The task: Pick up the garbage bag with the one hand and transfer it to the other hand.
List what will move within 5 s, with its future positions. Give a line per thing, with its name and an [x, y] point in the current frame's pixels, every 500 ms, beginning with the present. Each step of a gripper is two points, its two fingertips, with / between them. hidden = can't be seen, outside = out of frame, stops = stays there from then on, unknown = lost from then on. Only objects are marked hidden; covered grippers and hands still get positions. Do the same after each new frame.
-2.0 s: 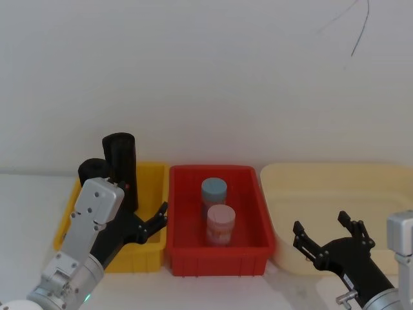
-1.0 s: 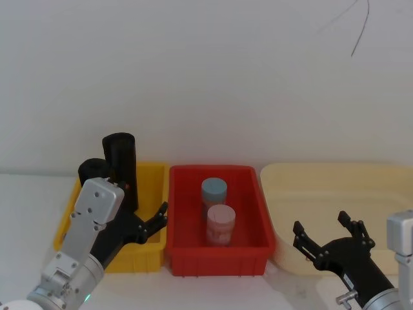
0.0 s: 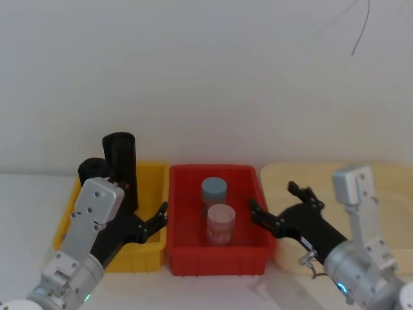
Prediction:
pink-lidded toothpick jar: [221, 225] [221, 225] [221, 225] [221, 225] [221, 225] [221, 225] [221, 225] [221, 225] [220, 224] [224, 208] [244, 189]
robot's right gripper: [251, 201]/[289, 185] [220, 197]/[254, 177] [209, 203]/[240, 181] [202, 210]/[231, 188] [203, 218]/[231, 196] [203, 224]/[231, 203] [204, 227]/[231, 206] [206, 227]/[230, 209] [209, 225]/[227, 211] [211, 213]/[229, 199] [228, 171]/[249, 158]

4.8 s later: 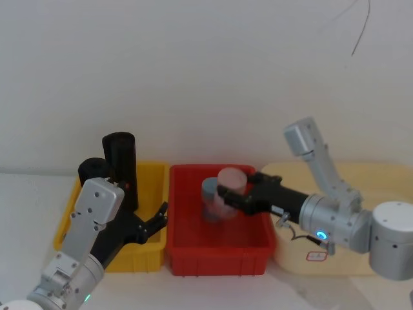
pink-lidded toothpick jar: [228, 192] [267, 184] [305, 175] [337, 174] [345, 196] stops
robot's left gripper: [127, 184]/[167, 206] [127, 184]/[167, 206] [127, 184]/[167, 206] [127, 184]/[167, 206] [127, 184]/[167, 206] [112, 174]/[154, 195] [73, 175]/[120, 190] [52, 190]/[101, 197] [63, 194]/[108, 200] [68, 185]/[111, 191] [76, 177]/[118, 184]
robot's right gripper: [219, 189]/[238, 175] [251, 144]/[273, 131] [296, 128]/[321, 117] [327, 150]/[358, 140] [337, 162]/[376, 152] [340, 165]/[380, 155] stops

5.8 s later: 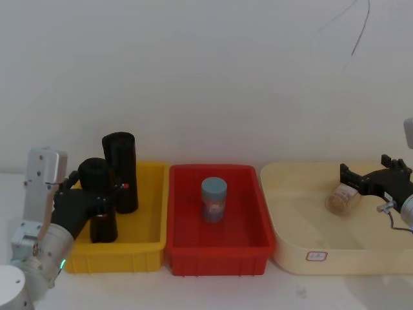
black garbage bag roll: [99, 200] [99, 200] [100, 200] [101, 195] [102, 190] [103, 159] [106, 111] [110, 92] [115, 83] [118, 84] [138, 95]
robot's left gripper: [79, 172]/[121, 180] [85, 169]/[124, 176] [95, 169]/[118, 174] [97, 169]/[117, 173] [97, 166]/[117, 170] [90, 127]/[111, 128] [89, 74]/[110, 73] [97, 52]/[117, 51] [99, 45]/[119, 44] [100, 44]/[120, 43] [129, 62]/[148, 62]
robot's right gripper: [342, 166]/[381, 157] [342, 166]/[381, 157] [342, 166]/[381, 157] [342, 166]/[381, 157] [342, 166]/[381, 157] [342, 166]/[381, 157] [340, 167]/[379, 157] [327, 169]/[363, 154] [309, 172]/[341, 151] [290, 175]/[317, 148] [267, 179]/[294, 148]

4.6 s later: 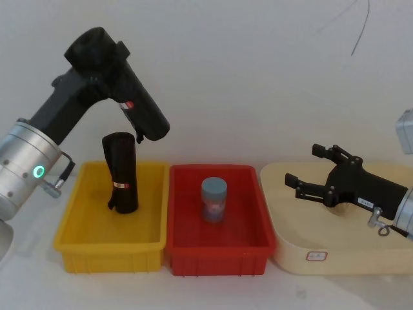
black garbage bag roll: [118, 85] [144, 98] [168, 103] [179, 104] [184, 104] [185, 103] [185, 103] [185, 103] [185, 103] [182, 105] [180, 106]
robot's left gripper: [103, 47]/[122, 46] [136, 65]/[155, 66] [164, 69]/[182, 70] [175, 69]/[192, 70] [178, 68]/[195, 70] stops
robot's right gripper: [286, 177]/[312, 148] [260, 179]/[287, 148] [233, 176]/[260, 143] [222, 170]/[248, 138] [207, 164]/[232, 135] [199, 158]/[224, 127] [194, 154]/[219, 120] [188, 149]/[211, 116] [179, 146]/[201, 114] [175, 139]/[192, 115] [176, 135]/[189, 118]

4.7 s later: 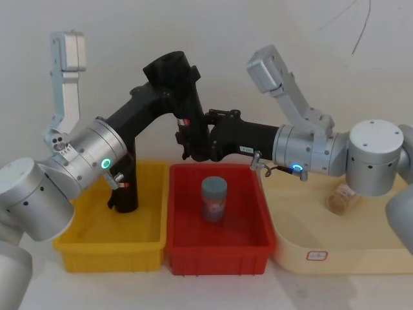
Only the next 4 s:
black garbage bag roll: [181, 106] [180, 106] [192, 101] [223, 88] [254, 75] [293, 80] [332, 105] [340, 168] [333, 216]
robot's left gripper: [179, 68]/[196, 70] [179, 68]/[196, 70] [173, 68]/[203, 71] stops
robot's right gripper: [176, 136]/[190, 118] [176, 135]/[188, 118] [176, 135]/[188, 118] [194, 125]/[207, 109] [241, 100]/[257, 87] [299, 92]/[318, 82] [328, 124]/[347, 116] [339, 177]/[356, 170] [335, 201]/[365, 189]

